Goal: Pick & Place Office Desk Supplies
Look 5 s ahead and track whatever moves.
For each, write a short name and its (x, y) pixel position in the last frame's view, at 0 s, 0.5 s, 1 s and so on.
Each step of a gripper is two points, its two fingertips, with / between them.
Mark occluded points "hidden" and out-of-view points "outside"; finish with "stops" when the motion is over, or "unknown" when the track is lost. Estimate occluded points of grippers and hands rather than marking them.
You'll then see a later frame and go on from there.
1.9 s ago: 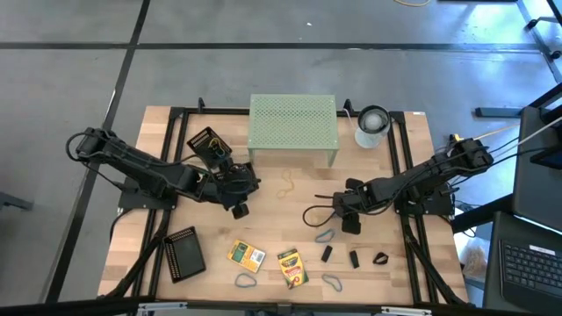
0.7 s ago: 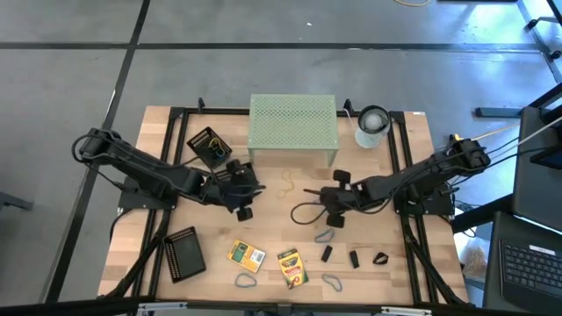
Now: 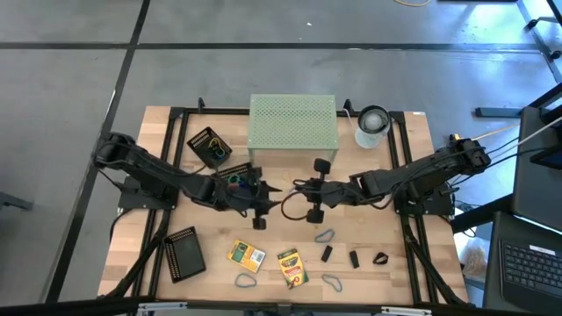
teal elastic band: (291, 190) (289, 190) (287, 189) (288, 189) (288, 188) (271, 170) hidden hidden hidden hidden hidden
robot's left gripper: (283, 192)/(283, 201) (289, 185)/(291, 194) (288, 184)/(290, 192) (289, 188)/(289, 189) (288, 186)/(288, 186) (267, 169)/(267, 169) (232, 143)/(232, 143) (210, 138)/(210, 138) (207, 139)/(207, 139) (206, 139)/(210, 142) (207, 136)/(213, 140)
robot's right gripper: (296, 189)/(296, 188) (294, 189)/(294, 188) (292, 189)/(292, 188) (292, 189)/(292, 189) (291, 192)/(292, 185) (297, 194)/(300, 179) (301, 194)/(303, 180) (301, 194)/(304, 180) (301, 194)/(304, 180) (302, 197)/(304, 184) (329, 201)/(335, 190)

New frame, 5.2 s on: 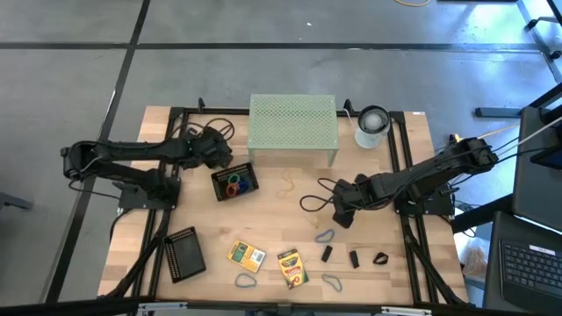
yellow rubber band: (355, 214) (355, 214) (355, 214) (355, 214) hidden hidden hidden (295, 203) stops
robot's left gripper: (215, 141)/(220, 144) (234, 149)/(238, 152) (244, 160)/(248, 164) (247, 169)/(250, 173) (249, 170)/(252, 175) (251, 172)/(254, 177) (263, 185)/(264, 194) (276, 190)/(276, 205) (288, 193)/(288, 207) (290, 200)/(290, 207) (290, 203)/(290, 203)
robot's right gripper: (340, 208)/(347, 198) (345, 206)/(354, 199) (347, 204)/(356, 197) (348, 203)/(351, 200) (340, 202)/(340, 202) (317, 200)/(317, 200) (304, 196)/(304, 196) (294, 200)/(294, 200) (292, 202)/(292, 202) stops

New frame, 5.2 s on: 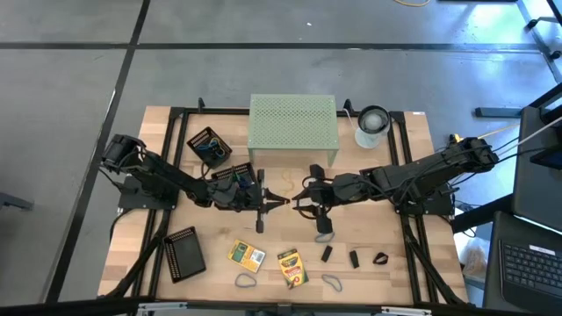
yellow rubber band: (292, 203) (269, 170) (224, 137) (216, 138) (212, 140) hidden hidden hidden hidden hidden (208, 148)
robot's left gripper: (290, 201)/(290, 201) (267, 167)/(267, 168) (223, 132)/(223, 132) (207, 129)/(207, 129) (203, 134)/(203, 134) (200, 140)/(206, 143) (203, 132)/(212, 135) (214, 143)/(222, 147) (213, 140)/(221, 146) (223, 150)/(230, 156) (241, 162)/(246, 170)
robot's right gripper: (293, 209)/(292, 200) (303, 209)/(303, 195) (303, 208)/(303, 195) (303, 208)/(303, 195) (303, 208)/(303, 195) (303, 208)/(303, 195) (303, 208)/(303, 195) (304, 208)/(304, 195) (308, 209)/(308, 197) (309, 209)/(309, 197) (319, 212)/(322, 202)

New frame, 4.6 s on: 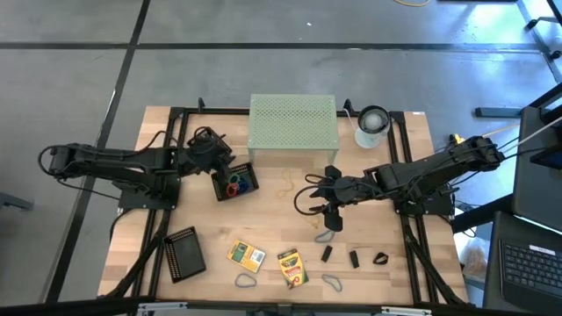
gray hair tie: (325, 236) (325, 236) (325, 236) (325, 236) (321, 236) (318, 235) (304, 224) (288, 209) (274, 197) stops
robot's left gripper: (229, 150)/(236, 157) (244, 166)/(248, 174) (256, 171)/(260, 180) (257, 171)/(260, 180) (257, 171)/(260, 180) (257, 171)/(260, 180) (257, 171)/(260, 180) (262, 183)/(263, 195) (267, 187)/(267, 202) (273, 187)/(273, 203) (273, 193)/(272, 205)
robot's right gripper: (310, 210)/(311, 197) (322, 215)/(324, 204) (333, 237)/(333, 226) (335, 234)/(334, 223) (331, 236)/(329, 226) (329, 236)/(329, 235) (299, 217)/(299, 216) (288, 198)/(288, 197) (283, 199)/(283, 199) stops

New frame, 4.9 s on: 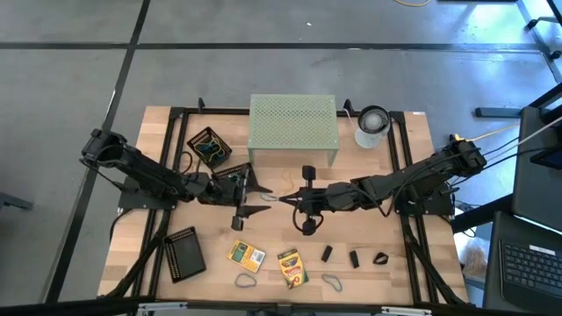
robot's left gripper: (273, 194)/(271, 207) (272, 198)/(272, 198) (273, 194)/(273, 194) (253, 173)/(253, 174) (207, 145)/(207, 145) (200, 139)/(200, 139) (203, 140)/(205, 141) (202, 139)/(209, 142) (228, 152)/(233, 156) (246, 164)/(249, 170) (246, 166)/(250, 172)
robot's right gripper: (280, 199)/(280, 199) (280, 199)/(280, 199) (280, 204)/(280, 194) (294, 208)/(295, 190) (294, 207)/(295, 191) (294, 207)/(295, 191) (295, 207)/(296, 192) (299, 207)/(300, 192) (309, 208)/(312, 194) (319, 219)/(319, 206) (313, 226)/(311, 210)

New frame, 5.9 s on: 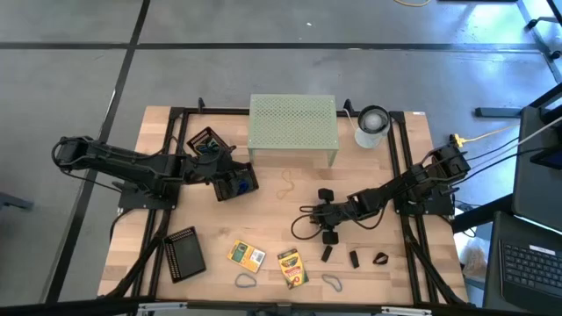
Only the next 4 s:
yellow rubber band: (311, 217) (307, 216) (297, 212) (280, 205) (273, 202) (269, 200) (269, 200) (269, 200) (271, 192)
robot's left gripper: (246, 166)/(250, 172) (251, 165)/(253, 172) (255, 185)/(256, 194) (269, 195)/(269, 204) (273, 196)/(272, 210) (273, 198)/(272, 213) (273, 202)/(273, 207) (273, 202)/(273, 203) (273, 192)/(273, 192)
robot's right gripper: (312, 220)/(312, 216) (309, 218)/(309, 218) (301, 207)/(301, 207) (285, 205)/(285, 205) (280, 203)/(280, 203) (276, 198)/(276, 198) (275, 198)/(275, 198) (275, 200)/(275, 197) (285, 201)/(287, 184)

